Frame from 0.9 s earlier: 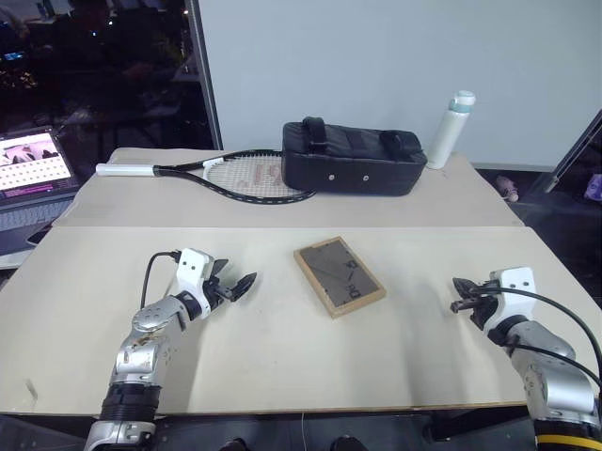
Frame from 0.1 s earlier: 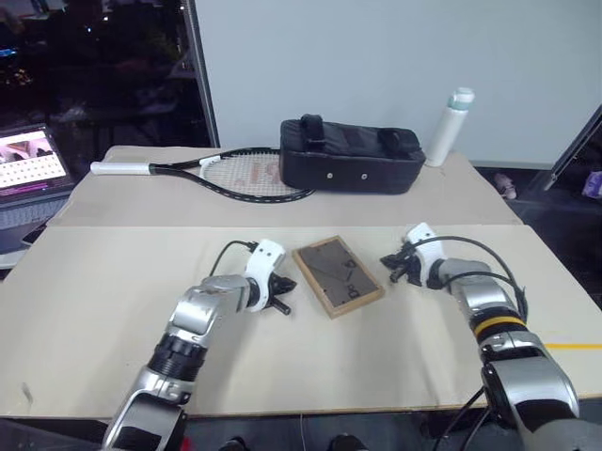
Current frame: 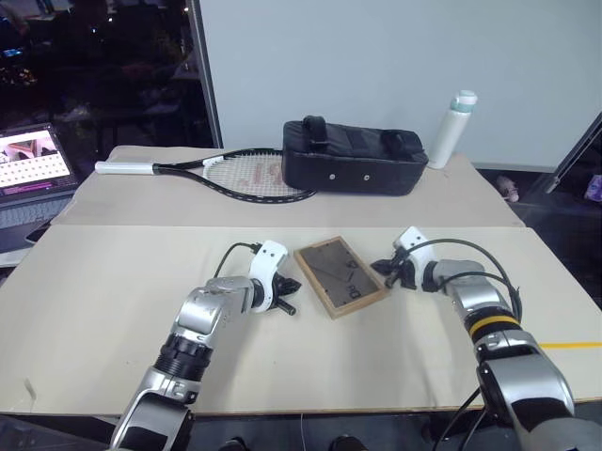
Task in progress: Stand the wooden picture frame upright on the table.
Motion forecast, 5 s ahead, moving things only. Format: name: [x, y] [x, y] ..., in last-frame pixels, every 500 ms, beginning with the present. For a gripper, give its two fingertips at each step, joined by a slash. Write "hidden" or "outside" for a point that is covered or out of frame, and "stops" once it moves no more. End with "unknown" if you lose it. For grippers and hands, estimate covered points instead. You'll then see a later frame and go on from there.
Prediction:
wooden picture frame: [340, 276] [323, 299] [310, 318] [321, 317] [324, 314] [320, 308] [319, 302] [318, 295] [318, 290] [325, 292] [325, 255]
left gripper: [302, 285]/[295, 281] [278, 304]/[272, 300] [244, 320]/[238, 317] [284, 333]/[278, 335] [314, 337]/[305, 341] [317, 334]/[309, 336] [314, 328]/[307, 331] [312, 322]/[305, 325] [309, 318]/[304, 320] [317, 317]/[309, 319] [313, 274]/[306, 279]
right gripper: [370, 265]/[374, 262] [359, 298]/[363, 296] [359, 323]/[364, 320] [357, 319]/[361, 315] [354, 312]/[358, 308] [351, 303]/[356, 300] [336, 298]/[343, 287] [321, 292]/[331, 275] [308, 288]/[321, 263] [317, 306]/[334, 272] [378, 269]/[387, 241]

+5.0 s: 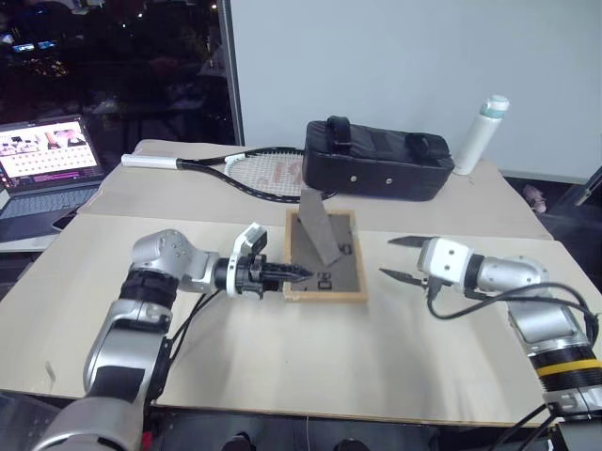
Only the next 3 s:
wooden picture frame: [325, 255] [339, 266] [341, 273] [362, 249] [380, 237] [382, 246] [382, 250]
left gripper: [313, 274]/[306, 279] [324, 283]/[315, 286] [309, 280]/[297, 286] [294, 273]/[282, 257] [298, 263]/[282, 228] [299, 261]/[281, 226] [297, 264]/[280, 231]
right gripper: [378, 269]/[387, 241] [367, 249]/[364, 227] [362, 247]/[355, 233] [366, 262]/[369, 254] [364, 270]/[373, 266] [359, 279]/[370, 275] [355, 288]/[381, 272]

